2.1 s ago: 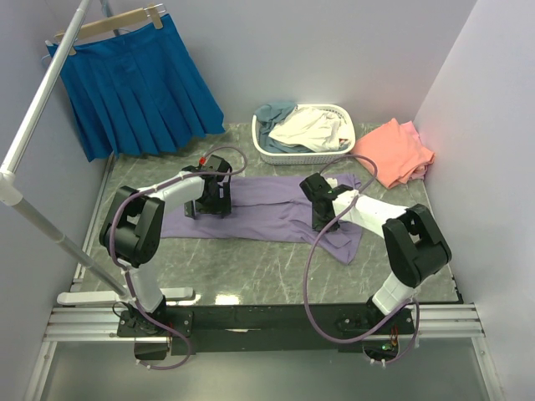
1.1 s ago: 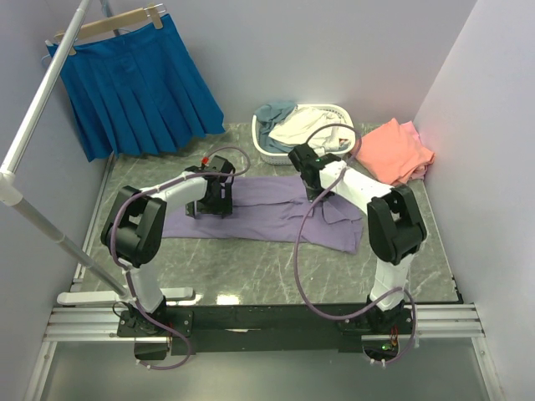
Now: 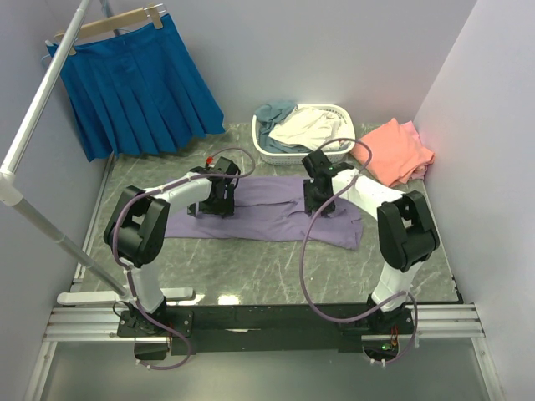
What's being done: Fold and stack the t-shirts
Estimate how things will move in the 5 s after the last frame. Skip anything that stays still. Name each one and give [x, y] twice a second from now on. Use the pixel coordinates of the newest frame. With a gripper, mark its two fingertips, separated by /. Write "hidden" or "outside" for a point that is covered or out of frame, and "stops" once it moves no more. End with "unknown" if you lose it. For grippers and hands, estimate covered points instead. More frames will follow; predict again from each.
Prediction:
purple t-shirt: [265, 210] [265, 210] [265, 210] [265, 210] [265, 210] [265, 210] [265, 210] [265, 210] [265, 209] [272, 228] [273, 241]
robot's left gripper: [197, 216]/[224, 216] [197, 215]/[224, 216] [197, 215]/[224, 216] [198, 215]/[224, 216] [198, 215]/[224, 216] [198, 215]/[225, 216] [198, 214]/[224, 216] [197, 193]/[223, 190] [201, 214]/[226, 208] [246, 256]/[273, 262] [263, 287]/[289, 299]
robot's right gripper: [309, 214]/[321, 214] [292, 211]/[304, 211] [281, 192]/[294, 192] [304, 201]/[319, 203] [305, 213]/[321, 215] [318, 201]/[334, 204] [322, 187]/[339, 190] [310, 187]/[328, 190] [305, 190]/[323, 194] [280, 184]/[298, 183] [240, 208]/[257, 200]

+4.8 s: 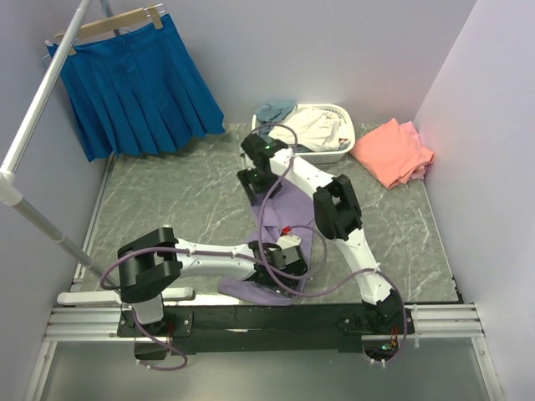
purple t-shirt: [276, 240] [268, 244] [267, 246] [267, 249] [265, 244] [255, 234] [242, 227] [238, 223] [238, 223] [236, 221] [230, 211]
robot's left gripper: [262, 280]/[288, 292] [257, 282]/[285, 291] [241, 201]/[271, 200] [262, 202]/[287, 204] [271, 192]/[294, 193] [235, 177]/[258, 172] [209, 151]/[232, 146] [207, 151]/[230, 147] [218, 166]/[240, 161] [209, 177]/[232, 172] [208, 151]/[230, 149]
robot's right gripper: [252, 204]/[269, 197] [238, 206]/[255, 198] [289, 156]/[312, 153] [303, 210]/[325, 208] [296, 221]/[318, 219] [291, 226]/[313, 224] [284, 230]/[306, 227] [279, 234]/[303, 229] [279, 234]/[303, 229] [280, 236]/[304, 231] [272, 248]/[294, 243]

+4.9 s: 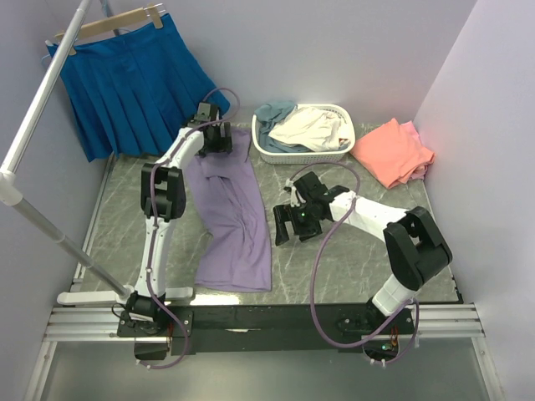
purple t-shirt: [230, 211] [228, 210] [227, 210] [227, 210] [227, 210] [227, 210] [229, 210] [233, 222] stops
robot's left gripper: [207, 154]/[230, 151] [212, 150]/[236, 148] [209, 232]/[236, 227] [200, 269]/[228, 257] [189, 283]/[216, 270] [193, 286]/[213, 275] [219, 280]/[219, 280] [225, 305]/[234, 302] [219, 312]/[235, 306] [220, 312]/[232, 307] [227, 311]/[229, 310]
robot's right gripper: [276, 244]/[299, 240] [264, 255]/[284, 250] [268, 263]/[287, 259] [264, 270]/[281, 265] [261, 270]/[278, 266] [269, 273]/[271, 272] [272, 273]/[272, 273] [285, 278]/[299, 274] [279, 281]/[302, 275] [288, 290]/[293, 289] [286, 293]/[286, 293]

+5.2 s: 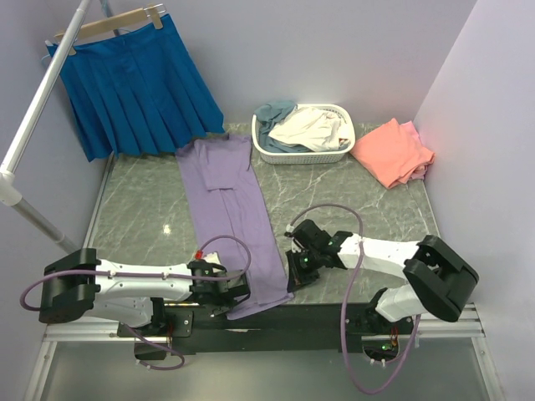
purple t-shirt: [233, 224] [229, 212] [225, 201] [224, 195] stops
robot's left gripper: [228, 310]/[228, 310] [222, 289]/[222, 289] [210, 245]/[210, 245] [202, 222]/[202, 222] [186, 201]/[210, 188] [195, 224]/[220, 211] [203, 210]/[226, 199] [194, 200]/[217, 188] [178, 189]/[201, 175] [191, 234]/[214, 220] [190, 253]/[211, 237]
robot's right gripper: [289, 290]/[289, 290] [277, 261]/[277, 261] [265, 227]/[265, 227] [256, 198]/[256, 198] [257, 193]/[267, 192] [242, 217]/[251, 215] [238, 210]/[247, 209] [242, 189]/[252, 188] [260, 182]/[273, 181] [272, 220]/[285, 219] [266, 229]/[278, 228]

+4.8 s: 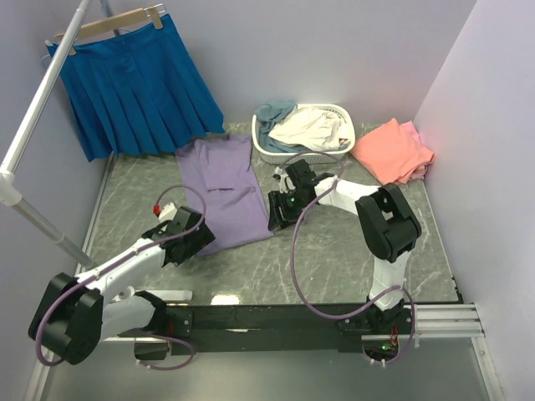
purple t-shirt: [224, 194] [224, 194] [228, 206] [233, 218] [239, 223] [238, 213] [237, 201] [238, 193] [238, 193] [238, 193] [237, 189]
robot's left gripper: [188, 254]/[210, 237] [198, 245]/[213, 232] [210, 244]/[210, 244] [213, 276]/[213, 276] [214, 270]/[214, 270] [204, 224]/[205, 223] [204, 180]/[205, 179] [195, 174]/[217, 162] [193, 154]/[215, 142] [217, 184]/[236, 174] [213, 155]/[232, 145]
robot's right gripper: [268, 229]/[281, 227] [264, 231]/[275, 230] [265, 234]/[265, 234] [277, 272]/[277, 272] [275, 268]/[275, 268] [265, 209]/[265, 209] [257, 174]/[257, 174] [257, 172]/[279, 171] [251, 168]/[272, 167] [234, 185]/[251, 186] [230, 170]/[249, 168]

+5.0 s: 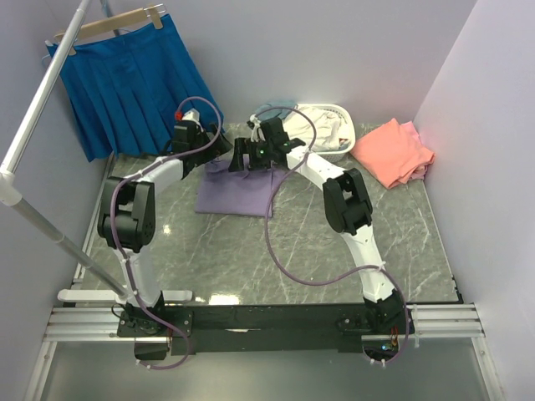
purple t-shirt: [237, 189] [237, 189] [237, 189] [237, 190] [241, 208] [245, 217] [249, 222] [251, 219] stops
robot's left gripper: [213, 155]/[232, 145] [214, 169]/[234, 161] [223, 164]/[241, 157] [218, 156]/[236, 148] [211, 187]/[231, 177] [203, 176]/[225, 167] [204, 197]/[225, 187] [214, 193]/[235, 184] [211, 191]/[232, 183] [202, 197]/[224, 188] [203, 219]/[224, 208]
robot's right gripper: [230, 170]/[249, 168] [232, 164]/[253, 160] [235, 174]/[256, 168] [235, 201]/[255, 197] [246, 225]/[266, 220] [259, 205]/[281, 201] [249, 199]/[270, 196] [250, 193]/[272, 191] [265, 191]/[287, 191] [285, 198]/[307, 199] [266, 206]/[285, 205]

